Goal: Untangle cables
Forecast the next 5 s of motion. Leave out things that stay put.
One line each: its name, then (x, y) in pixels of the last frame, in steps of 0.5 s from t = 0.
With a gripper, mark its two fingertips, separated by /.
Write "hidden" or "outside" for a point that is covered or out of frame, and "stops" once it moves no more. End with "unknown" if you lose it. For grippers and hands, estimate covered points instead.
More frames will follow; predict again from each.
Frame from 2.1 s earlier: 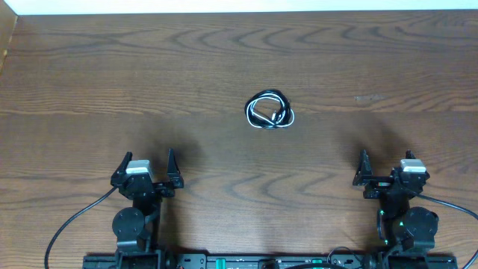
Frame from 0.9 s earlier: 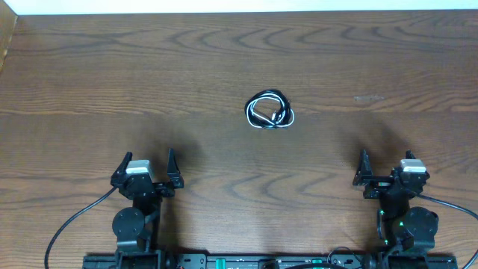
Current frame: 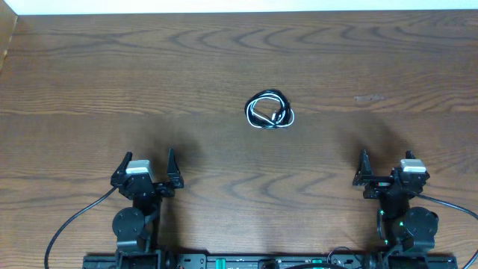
robot's left gripper: (132, 152)/(172, 150) (132, 152)/(172, 150) (133, 151)/(173, 150) (118, 158)/(165, 158) (117, 151)/(163, 149) (118, 154)/(164, 152) (118, 154)/(164, 152) (128, 150)/(162, 150) (143, 133)/(185, 138) (191, 117)/(201, 119) (223, 113)/(247, 123)
robot's right gripper: (363, 151)/(405, 153) (363, 151)/(405, 153) (363, 151)/(405, 153) (363, 151)/(405, 153) (363, 151)/(405, 153) (369, 151)/(415, 148) (373, 160)/(424, 151) (353, 130)/(395, 122) (354, 125)/(375, 121) (345, 127)/(382, 120) (346, 126)/(384, 125)

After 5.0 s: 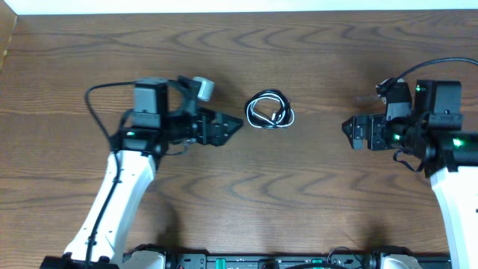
black cable: (269, 108) (269, 108) (269, 108) (269, 108) (270, 109) (276, 112) (294, 121) (295, 118) (305, 122) (311, 122) (323, 127)
white cable: (270, 111) (270, 111) (270, 111) (271, 112) (271, 112) (277, 116) (293, 125) (294, 121) (304, 123) (309, 123) (315, 127)
robot's left gripper: (221, 113)/(244, 122) (238, 103)/(272, 112) (244, 100)/(276, 104) (240, 105)/(271, 109) (239, 114)/(268, 117) (256, 113)/(258, 113) (278, 122)/(279, 122) (295, 110)/(296, 110) (302, 109)/(303, 109) stops
robot's right gripper: (345, 126)/(383, 124) (367, 124)/(407, 135) (368, 129)/(408, 142) (365, 134)/(404, 147) (354, 135)/(393, 145) (347, 136)/(386, 144) (348, 145)/(387, 153) (331, 151)/(367, 155) (313, 139)/(343, 129) (299, 143)/(322, 128) (309, 122)/(310, 122)

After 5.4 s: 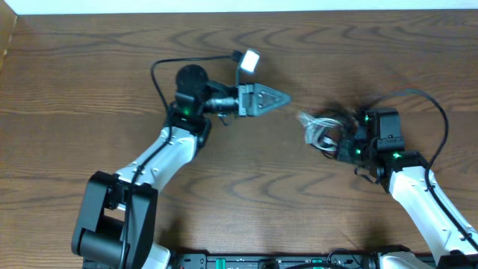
black cable: (332, 132) (336, 132) (309, 125) (292, 125) (289, 130) (292, 131) (290, 131) (306, 145) (316, 146) (327, 153) (308, 134)
white cable: (320, 131) (332, 128) (304, 124) (285, 131) (282, 142) (281, 143) (276, 136) (279, 134) (291, 133) (317, 144) (308, 132)
robot's left gripper: (288, 97)/(288, 97) (260, 94)/(260, 95) (260, 112)/(260, 121) (259, 120)/(259, 133) (274, 121)/(280, 131) (279, 120)/(282, 122) (270, 118)/(271, 118) (235, 104)/(235, 104) (198, 93)/(198, 93) (160, 99)/(161, 99) (187, 115)/(187, 116)
robot's right gripper: (342, 146)/(342, 146) (349, 140)/(349, 140) (314, 133)/(314, 133) (296, 133)/(296, 133) (293, 139)/(293, 139) (292, 142)/(292, 142) (295, 141)/(295, 141) (343, 169)/(343, 169) (354, 171)/(354, 171) (361, 171)/(361, 171) (336, 142)/(336, 142)

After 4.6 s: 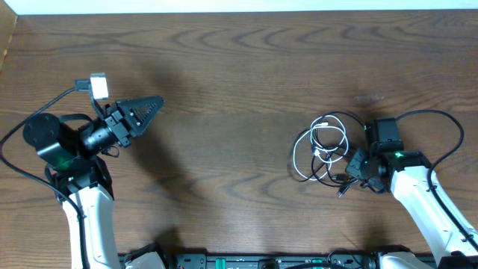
black cable: (329, 154) (302, 129) (282, 136) (287, 138) (303, 140) stops
white cable: (322, 146) (305, 129) (280, 132) (285, 134) (288, 137) stops
robot's left gripper: (162, 99)/(162, 99) (196, 122)/(196, 122) (228, 142)/(234, 149) (239, 150)/(250, 158) (238, 150)/(250, 158) (250, 156)/(263, 165) (267, 162)/(281, 174) (277, 161)/(290, 176) (280, 156)/(294, 172) (285, 155)/(299, 171) (288, 157)/(296, 164)
robot's right gripper: (361, 171)/(361, 171) (326, 135)/(326, 135) (295, 136)/(295, 136) (292, 154)/(322, 152) (327, 151)/(362, 161) (310, 139)/(343, 144) (304, 142)/(337, 143) (299, 142)/(331, 142) (293, 142)/(324, 142) (290, 142)/(319, 141) (289, 143)/(318, 141)

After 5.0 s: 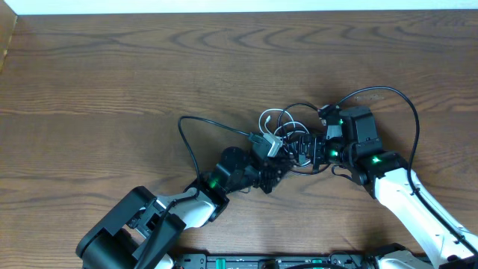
black cable: (303, 140) (301, 140) (298, 141) (295, 147) (285, 148) (278, 145) (274, 141) (270, 136) (261, 140) (248, 148) (255, 152)
white cable: (288, 137) (286, 137) (285, 138) (281, 144) (278, 147) (280, 146) (286, 142) (292, 138) (285, 134) (269, 131) (267, 130)
robot's left gripper: (288, 157)/(296, 164) (289, 156)/(290, 157) (278, 139)/(279, 140) (278, 140)/(279, 141) (264, 130)/(265, 131) (221, 105)/(221, 107) (175, 99)/(176, 99) (140, 96)/(141, 97) (116, 100)/(116, 100) (133, 103)/(133, 104) (179, 114)/(179, 115)
robot's right gripper: (289, 143)/(318, 141) (294, 148)/(324, 149) (307, 148)/(340, 153) (304, 145)/(336, 150) (298, 152)/(318, 155) (319, 157)/(319, 157) (366, 152)/(366, 152) (418, 145)/(418, 145) (421, 141)/(423, 143) (358, 106)/(386, 121) (290, 123)/(320, 120)

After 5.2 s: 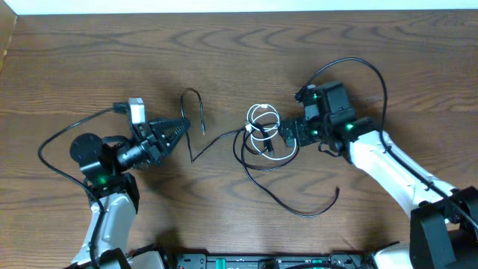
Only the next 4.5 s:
black cable: (259, 153) (260, 158) (261, 158) (270, 162) (288, 162) (291, 161) (288, 162) stops
white cable: (267, 130) (267, 130) (267, 129) (276, 129) (290, 132) stops
robot's left gripper: (187, 121)/(188, 121) (197, 141)/(198, 142) (197, 141)/(197, 141) (196, 141)/(197, 141) (220, 149)/(225, 151) (233, 149)/(238, 152) (238, 154)/(244, 156) (234, 156)/(241, 158) (233, 159)/(240, 161) (232, 164)/(239, 166)
robot's right gripper: (281, 129)/(310, 121) (268, 138)/(294, 131) (268, 137)/(271, 136) (282, 137)/(282, 137) (303, 118)/(303, 118) (311, 114)/(325, 113) (299, 128)/(325, 132) (290, 143)/(319, 148) (299, 140)/(318, 146) (306, 143)/(306, 143)

